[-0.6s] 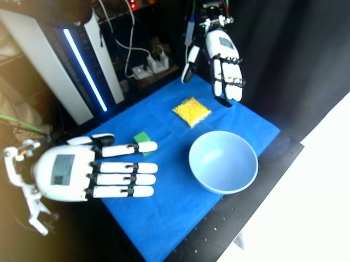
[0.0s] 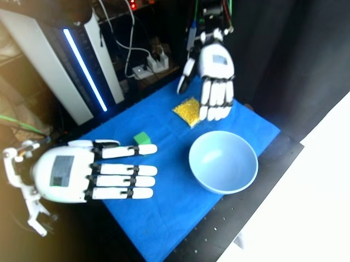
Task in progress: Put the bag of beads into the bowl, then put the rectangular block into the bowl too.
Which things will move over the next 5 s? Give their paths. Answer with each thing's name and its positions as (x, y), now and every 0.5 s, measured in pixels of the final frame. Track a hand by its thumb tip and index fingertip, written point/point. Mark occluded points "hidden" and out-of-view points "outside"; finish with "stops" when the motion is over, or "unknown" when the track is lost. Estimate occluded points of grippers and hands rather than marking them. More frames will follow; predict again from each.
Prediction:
bag of yellow beads: (192, 112) (203, 109) (214, 106) (224, 115) (224, 152) (221, 169) stops
green rectangular block: (143, 144) (143, 144) (143, 144) (143, 144) (143, 144) (143, 144) hidden hidden (143, 144) (145, 144) (154, 138)
left robot hand: (119, 144)/(156, 148) (120, 146)/(157, 151) (122, 148)/(159, 154) (125, 150)/(161, 154) (128, 144)/(163, 145) (127, 134)/(162, 130) (125, 124)/(162, 115) (132, 129)/(169, 131) (137, 137)/(174, 140) (141, 142)/(164, 148) (148, 136)/(169, 138)
right robot hand: (180, 92)/(202, 119) (193, 92)/(214, 114) (205, 92)/(227, 108) (218, 105)/(239, 118) (218, 124)/(249, 144) (207, 109)/(247, 130) (192, 85)/(217, 97) (194, 81)/(225, 85) (194, 83)/(225, 89) (193, 84)/(224, 90) (193, 85)/(223, 92)

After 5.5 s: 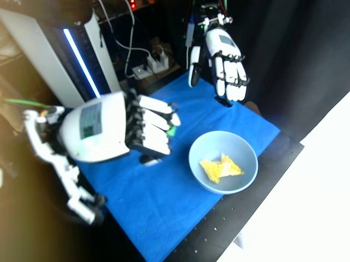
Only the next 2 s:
bag of yellow beads: (221, 169) hidden hidden (224, 160) (224, 160)
green rectangular block: (166, 129) hidden hidden (214, 174) (214, 174)
left robot hand: (156, 127)/(177, 123) (194, 138)/(241, 133) (185, 126)/(255, 118) (126, 111)/(158, 122) (82, 111)/(57, 157)
right robot hand: (192, 86)/(220, 96) (189, 87)/(221, 98) (187, 83)/(222, 92) (182, 66)/(227, 74) (172, 51)/(227, 64)

